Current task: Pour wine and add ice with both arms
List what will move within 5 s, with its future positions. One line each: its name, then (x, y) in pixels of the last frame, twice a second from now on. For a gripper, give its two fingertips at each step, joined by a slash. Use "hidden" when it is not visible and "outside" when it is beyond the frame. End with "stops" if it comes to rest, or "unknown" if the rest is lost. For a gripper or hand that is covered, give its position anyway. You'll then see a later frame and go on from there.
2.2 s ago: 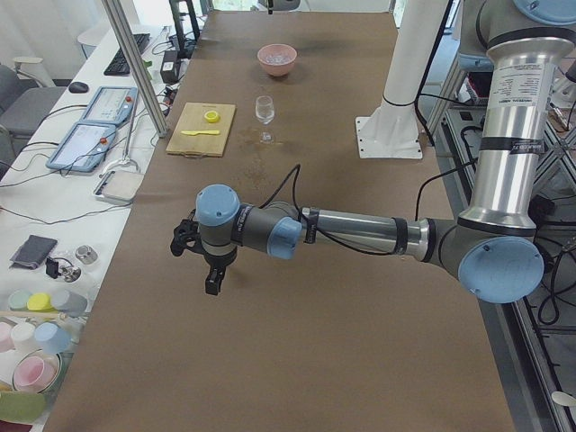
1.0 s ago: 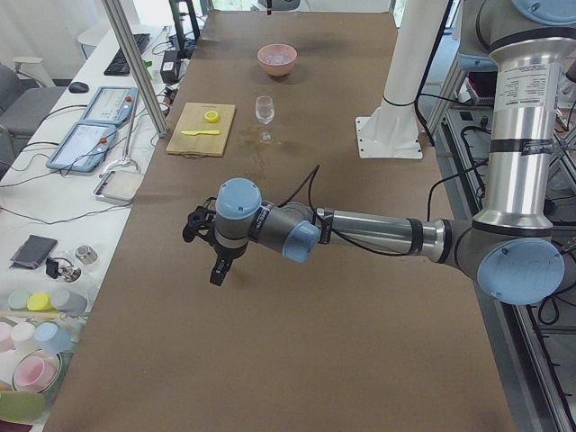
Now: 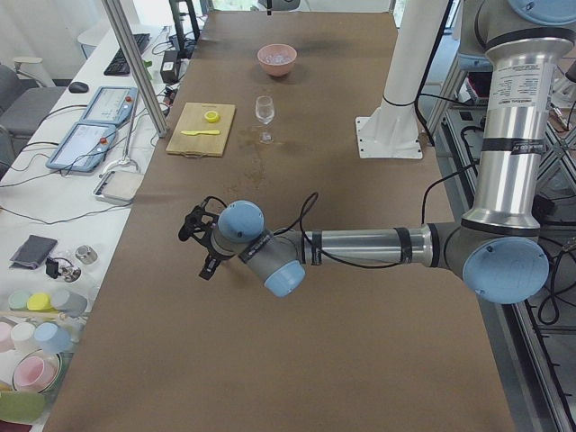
steel jigger: hidden hidden hidden (218, 249) (218, 249) (218, 249) (218, 249) (217, 249) (216, 247) (214, 244) (215, 201)
robot's left gripper: (206, 271)/(222, 243) (201, 276)/(215, 250) (206, 264)/(218, 239) (213, 261)/(223, 236) (218, 256)/(227, 233) (212, 264)/(219, 241) (213, 252)/(220, 231) (214, 257)/(220, 237) (213, 259)/(218, 241) (206, 250)/(208, 245) (198, 227)/(200, 222)

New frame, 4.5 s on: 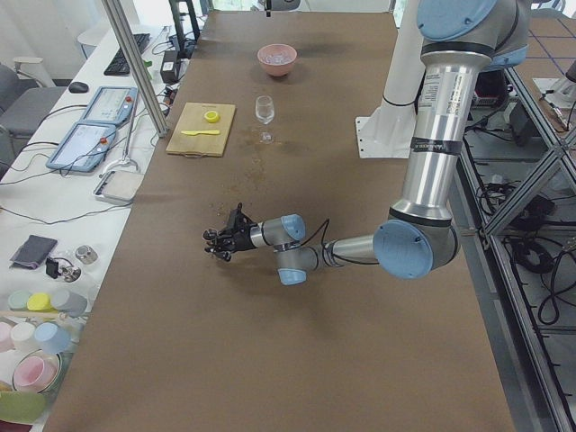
steel jigger: (214, 245) (215, 202) (215, 160) (228, 124) (246, 105) (248, 103) (250, 102) (253, 101) (256, 99) (256, 98) (246, 109)
robot's left gripper: (206, 251)/(208, 245) (199, 228)/(201, 223) (194, 172)/(197, 167) (221, 125)/(223, 123) (240, 107)/(243, 107) (241, 105)/(244, 106) (244, 105)/(247, 108) (248, 100)/(251, 104) (250, 100)/(253, 105) (250, 100)/(253, 105) (248, 90)/(251, 95)

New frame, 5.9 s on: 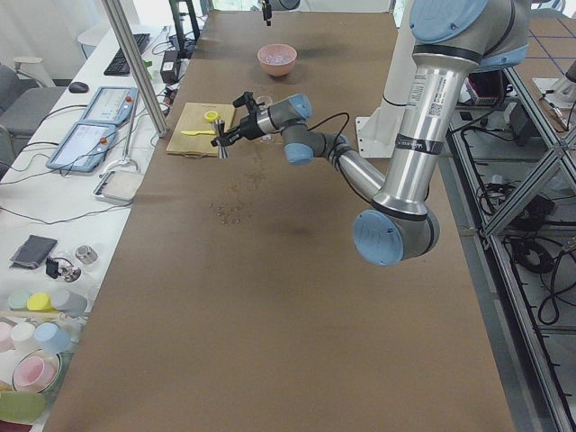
steel jigger: (220, 139) (212, 190) (210, 217) (212, 228) (213, 239) (213, 239) hidden hidden hidden hidden hidden
robot's left gripper: (210, 150)/(213, 147) (202, 200)/(204, 197) (204, 231)/(206, 226) (206, 239)/(208, 234) (209, 244)/(213, 230) (223, 256)/(232, 233) (227, 264)/(235, 239) (209, 268)/(215, 241) (206, 267)/(210, 238) (211, 283)/(220, 255) (210, 289)/(221, 261)
robot's right gripper: (269, 28)/(266, 23) (269, 29)/(267, 24) (270, 29)/(268, 24) (269, 29)/(267, 24) (269, 29)/(267, 24) (269, 30)/(266, 25) (268, 42)/(268, 36) (276, 54)/(274, 47) (278, 61)/(276, 52) stops

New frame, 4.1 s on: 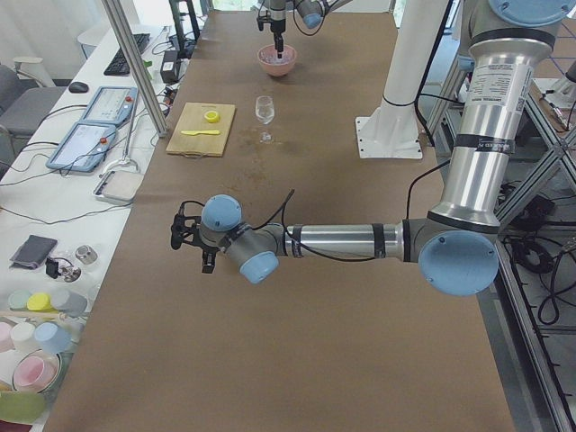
clear ice cube: (279, 60) (279, 60) (279, 60) (277, 61) (274, 61) (270, 62) (268, 79) (266, 87) (264, 95) (264, 104) (264, 113)
robot's left gripper: (207, 268)/(212, 239) (211, 285)/(221, 256) (210, 289)/(221, 261) (210, 289)/(221, 261) (211, 289)/(222, 261) (212, 291)/(223, 262) (213, 292)/(223, 263) (213, 292)/(223, 264) (212, 291)/(223, 263) (212, 291)/(223, 263) (210, 296)/(222, 268)
robot's right gripper: (278, 61)/(276, 53) (278, 62)/(276, 54) (279, 64)/(277, 57) (277, 64)/(276, 61) (273, 63)/(272, 60) (267, 60)/(267, 58) (264, 84)/(266, 82) (260, 95)/(263, 93) (260, 98)/(263, 94) (258, 95)/(265, 88) (259, 67)/(262, 60)

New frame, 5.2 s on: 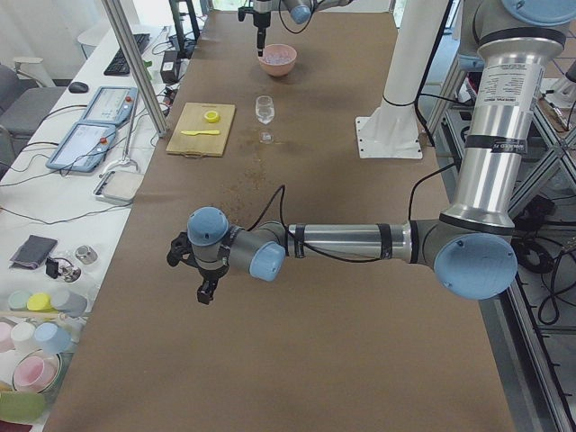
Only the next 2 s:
robot's left gripper: (210, 300)/(223, 272) (222, 322)/(235, 292) (219, 337)/(233, 306) (214, 339)/(228, 308) (213, 336)/(228, 304)
robot's right gripper: (259, 52)/(260, 45) (266, 26)/(263, 19) (270, 18)/(266, 11) stops

